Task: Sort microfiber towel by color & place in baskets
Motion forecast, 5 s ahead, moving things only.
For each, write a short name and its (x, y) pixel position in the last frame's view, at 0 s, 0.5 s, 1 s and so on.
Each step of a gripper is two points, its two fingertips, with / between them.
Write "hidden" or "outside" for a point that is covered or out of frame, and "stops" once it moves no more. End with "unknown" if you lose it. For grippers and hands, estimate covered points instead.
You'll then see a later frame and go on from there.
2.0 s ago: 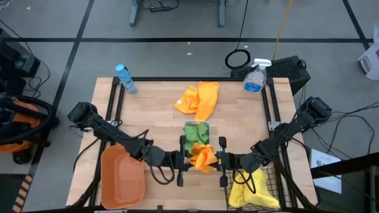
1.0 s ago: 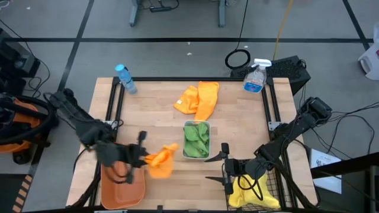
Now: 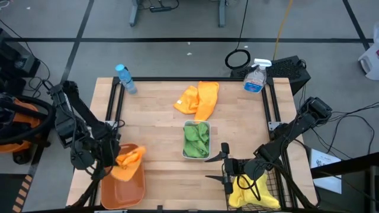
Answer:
orange microfiber towel: (127, 164) (126, 172) (130, 173) (131, 173) (130, 173) (127, 171) stops
robot's left gripper: (125, 165)/(125, 165) (124, 171)/(123, 172) (124, 171)/(123, 181) (131, 176)/(128, 187) (134, 177)/(133, 182) (126, 166)/(126, 167) (124, 160)/(126, 169) (127, 162)/(126, 177) (142, 144)/(144, 158) (144, 145)/(147, 160) (144, 146)/(147, 161)
robot's right gripper: (205, 176)/(205, 162) (205, 176)/(204, 163) (205, 176)/(204, 163) (205, 176)/(204, 163) (205, 176)/(204, 163) (204, 174)/(203, 160) (195, 151)/(198, 140) (201, 116)/(206, 107) (200, 109)/(205, 101) (197, 110)/(201, 102) (195, 112)/(199, 105)

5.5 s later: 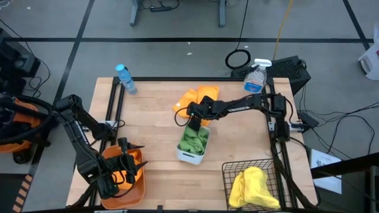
orange microfiber towel with tag: (197, 104) (196, 107) (196, 107) (196, 108) (196, 109) (193, 110) (188, 112) (180, 116) (177, 134) (175, 151) (175, 158)
small pale plastic basket: (194, 144) (197, 150) (200, 152) stops
green microfiber towel: (194, 140) (197, 148) (200, 151) stops
robot's left gripper: (145, 146)/(147, 161) (145, 146)/(148, 161) (145, 146)/(148, 161) (145, 147)/(148, 161) (146, 146)/(149, 160) (146, 146)/(149, 161) (147, 146)/(150, 161) (149, 138)/(155, 151) (160, 141)/(166, 156) (166, 149)/(171, 165) (176, 148)/(179, 167)
robot's right gripper: (193, 116)/(197, 109) (191, 120)/(195, 112) (188, 123)/(192, 115) (187, 116)/(191, 108) (194, 113)/(202, 105) (196, 114)/(201, 109) (194, 110)/(194, 110) (181, 109)/(181, 109) (182, 130)/(183, 130) (180, 149)/(180, 149) (176, 158)/(176, 158)

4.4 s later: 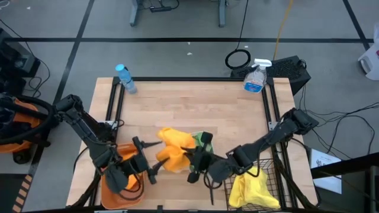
orange microfiber towel with tag: (175, 149) (174, 158) (179, 160) (161, 163) (142, 167) (127, 175) (128, 180) (128, 184) stops
robot's left gripper: (163, 142)/(169, 157) (173, 147)/(176, 165) (184, 152)/(186, 168) (169, 164)/(169, 165) (143, 166)/(143, 167) (124, 174)/(123, 176) (121, 171)/(120, 183) (119, 164)/(118, 181) (133, 178)/(132, 184) (151, 161)/(151, 162) (163, 158)/(163, 158)
robot's right gripper: (181, 147)/(181, 147) (176, 157)/(177, 157) (175, 157)/(175, 157) (177, 167)/(177, 159) (183, 172)/(185, 157) (185, 176)/(187, 160) (185, 176)/(186, 160) (185, 176)/(187, 160) (187, 175)/(187, 160) (198, 163)/(198, 163) (211, 158)/(211, 158)

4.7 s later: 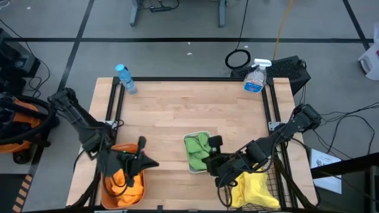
robot's left gripper: (158, 165)/(158, 165) (160, 151)/(160, 151) (150, 135)/(150, 135) (149, 135)/(149, 135) stops
robot's right gripper: (202, 160)/(202, 160) (218, 155)/(218, 155) (229, 143)/(229, 143) (231, 141)/(231, 141) (231, 140)/(231, 140) (231, 137)/(231, 137) (232, 134)/(232, 134) (235, 136)/(235, 136) (237, 133)/(237, 133) (238, 132)/(238, 132) (238, 127)/(238, 127)

